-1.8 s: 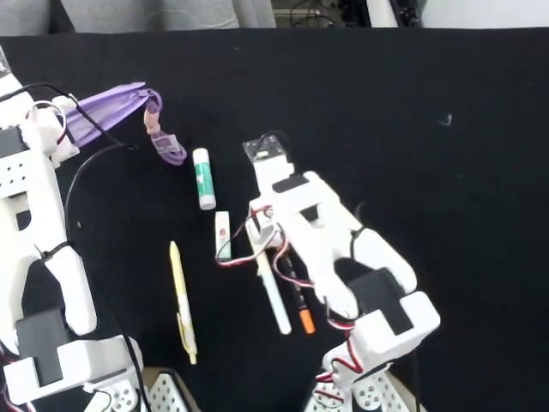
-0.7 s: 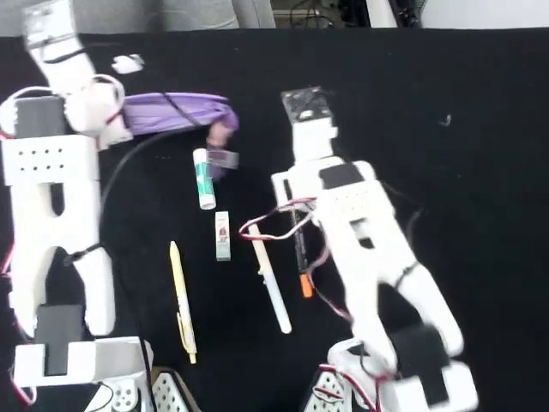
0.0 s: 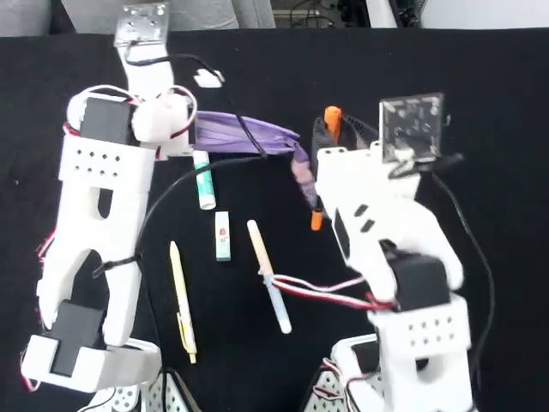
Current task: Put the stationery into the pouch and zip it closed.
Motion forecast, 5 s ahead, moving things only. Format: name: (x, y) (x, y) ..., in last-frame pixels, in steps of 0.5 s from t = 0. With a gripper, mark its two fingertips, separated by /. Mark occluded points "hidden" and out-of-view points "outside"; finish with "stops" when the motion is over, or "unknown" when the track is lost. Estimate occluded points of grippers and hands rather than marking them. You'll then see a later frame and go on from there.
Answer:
purple mesh zipper pouch: (238, 136) (247, 141) (256, 146) (260, 148) (261, 148) (262, 148) (255, 148) (245, 147) (244, 147) (230, 143) (200, 133)
black and orange marker: (325, 170) (302, 167) (278, 163) (274, 158) (279, 151) (266, 147) (262, 148) (243, 150) (232, 152) (216, 149) (183, 138)
left gripper: (189, 136)/(190, 130) (198, 142)/(199, 135) (208, 148)/(209, 141) (212, 150)/(213, 143) (212, 150)/(213, 143) (212, 150)/(213, 143) (205, 150)/(206, 143) (196, 148)/(197, 141) (195, 148)/(196, 141) (180, 145)/(180, 138) (150, 139)/(149, 132)
right gripper: (320, 118)/(342, 115) (300, 131)/(322, 123) (279, 143)/(302, 131) (277, 148)/(300, 134) (281, 148)/(304, 133) (259, 142)/(280, 129) (253, 138)/(281, 119) (255, 135)/(316, 109) (271, 154)/(347, 117) (278, 182)/(337, 151) (264, 213)/(312, 184)

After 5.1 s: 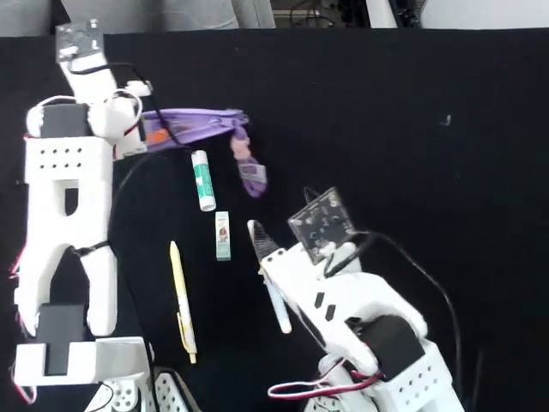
purple mesh zipper pouch: (189, 130) (170, 126) (158, 124) (153, 124) (153, 124) (153, 124) (199, 133) (227, 139) stops
black and orange marker: (170, 134) (149, 131) (138, 129) (134, 129) (134, 129) (134, 129) hidden hidden hidden hidden hidden
peach and light blue pen: (269, 276) (269, 276) (269, 276) (270, 276) (273, 276) (280, 267) (294, 207) (297, 159) (277, 140) (258, 138) (257, 131)
left gripper: (140, 137)/(138, 130) (124, 137)/(122, 130) (113, 137)/(111, 130) (109, 136)/(106, 130) (109, 136)/(106, 130) (109, 136)/(106, 130) (152, 139)/(151, 132) (178, 142)/(178, 135) stops
right gripper: (254, 221)/(305, 188) (248, 235)/(292, 211) (247, 243)/(286, 220) (252, 242)/(277, 229) (257, 236)/(271, 231) (266, 221)/(277, 217) (284, 158)/(301, 152) (292, 111)/(312, 104) (278, 103)/(296, 95) (261, 114)/(279, 103) (258, 115)/(276, 104)

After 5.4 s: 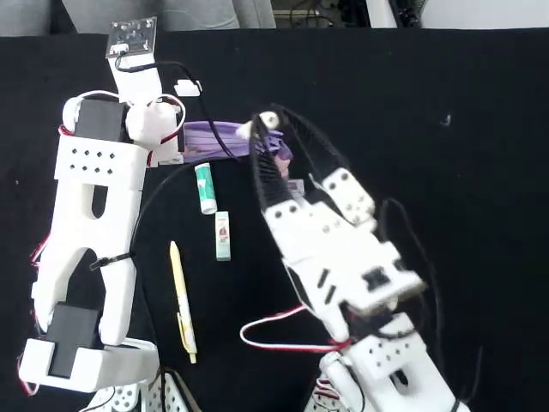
purple mesh zipper pouch: (226, 141) (225, 142) (226, 142) (201, 136) (146, 129) (103, 123) (103, 123) (101, 122) (101, 122) (101, 122) (108, 122)
peach and light blue pen: (256, 125) (243, 133) hidden hidden hidden hidden hidden hidden hidden hidden hidden
yellow pen: (183, 302) (183, 302) (183, 302) (183, 302) (183, 302) (183, 302) (183, 302) (183, 302) (183, 304) (194, 302) (213, 274)
left gripper: (178, 144)/(178, 137) (178, 144)/(178, 137) (178, 144)/(178, 137) (154, 140)/(153, 133) (103, 137)/(101, 130) (63, 134)/(59, 128) (62, 134)/(59, 128) (61, 133)/(57, 127) (61, 133)/(57, 127) (61, 133)/(57, 127) (69, 134)/(66, 128)
right gripper: (256, 116)/(274, 105) (235, 128)/(250, 115) (238, 135)/(293, 106) (240, 134)/(298, 103) (203, 183)/(251, 145) (171, 226)/(211, 185) (161, 247)/(197, 216) (163, 268)/(192, 243) (169, 269)/(185, 257) (173, 265)/(185, 258) (195, 231)/(205, 226)

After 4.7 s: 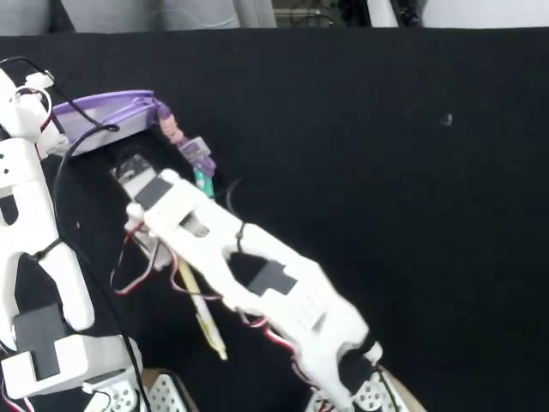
purple mesh zipper pouch: (101, 122) (113, 122) (146, 131) (155, 132) (163, 132) (173, 133) (175, 134) (176, 134) (176, 134) (173, 135) (168, 137)
yellow pen: (198, 302) (223, 255) (252, 206) (220, 171) (189, 131) (188, 113) (202, 120) (215, 113) (212, 106) hidden hidden
left gripper: (61, 133)/(57, 127) (74, 135)/(71, 129) (103, 136)/(100, 130) (112, 137)/(110, 130) (119, 137)/(118, 130) (130, 138)/(128, 131) (132, 139)/(130, 132) (132, 139)/(130, 132) (132, 139)/(130, 132) (129, 139)/(127, 132) (123, 140)/(121, 133)
right gripper: (175, 264)/(185, 258) (208, 209)/(219, 205) (242, 156)/(256, 151) (206, 123)/(224, 112) (172, 85)/(193, 70) (166, 85)/(183, 68) (188, 107)/(205, 91) (210, 98)/(227, 86) (210, 88)/(227, 78) (196, 93)/(223, 74) (181, 104)/(226, 71)

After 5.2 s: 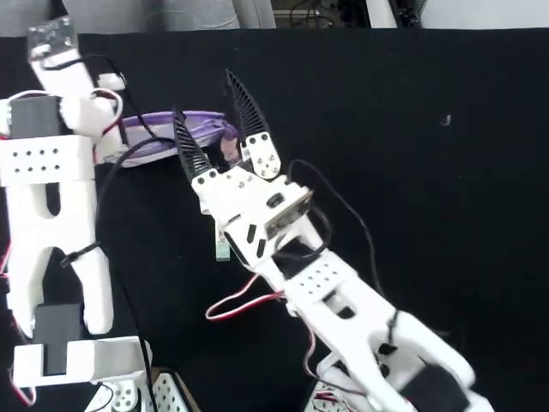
purple mesh zipper pouch: (166, 138) (158, 138) (120, 136) (101, 135) (90, 135) (79, 135) (77, 134) (80, 134) (121, 136) (168, 143) (173, 144)
pale green eraser: (222, 236) (222, 236) (222, 236) (222, 236) (222, 236) (222, 236) (216, 239) (218, 221) (227, 180) (230, 142) (201, 149)
green and white glue stick: (205, 184) (205, 184) (205, 184) (205, 184) hidden hidden hidden (205, 184) (210, 184) (220, 184) (222, 184)
left gripper: (121, 140)/(118, 133) (112, 138)/(110, 131) (74, 136)/(70, 130) (57, 136)/(53, 130) (46, 136)/(43, 130) (36, 136)/(32, 130) (33, 136)/(30, 130) (37, 137)/(34, 131) (77, 137)/(74, 131) (120, 137)/(118, 130) (123, 137)/(121, 130)
right gripper: (175, 108)/(227, 70) (214, 60)/(276, 33) (241, 114)/(298, 98) (226, 168)/(276, 149) (216, 197)/(259, 179) (206, 226)/(241, 208) (202, 231)/(224, 221) (207, 209)/(223, 204) (216, 169)/(235, 163) (216, 134)/(239, 124) (184, 148)/(206, 130)

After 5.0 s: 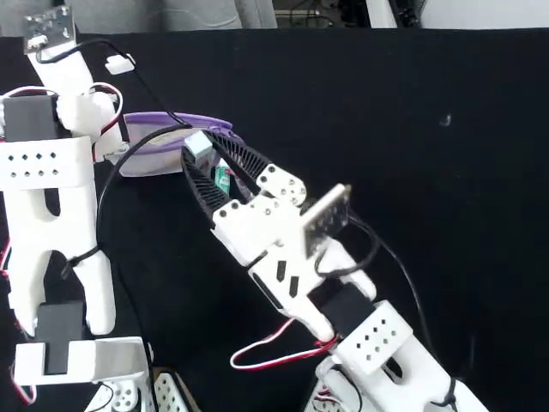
purple mesh zipper pouch: (173, 144) (172, 144) (174, 145) (178, 146) (168, 147) (143, 147) (118, 147) (75, 152) (69, 153) stops
black and orange marker: hidden hidden hidden hidden hidden hidden (122, 159) (81, 164) (75, 165) stops
pale green eraser: (201, 149) (173, 136) (166, 130) (165, 124) (162, 125) hidden hidden hidden hidden hidden hidden
left gripper: (123, 137)/(121, 130) (123, 137)/(121, 130) (124, 140)/(122, 133) (127, 144)/(125, 137) (117, 144)/(115, 137) (93, 144)/(91, 137) (70, 143)/(66, 137) (27, 146)/(23, 140) (21, 147)/(16, 141) stops
right gripper: (184, 148)/(206, 130) (158, 134)/(178, 114) (150, 128)/(169, 109) (148, 123)/(166, 104) (163, 108)/(189, 92) (203, 70)/(248, 61) (244, 31)/(308, 29) (263, 62)/(316, 56) (241, 132)/(284, 120) (222, 161)/(255, 150) (214, 168)/(239, 159)

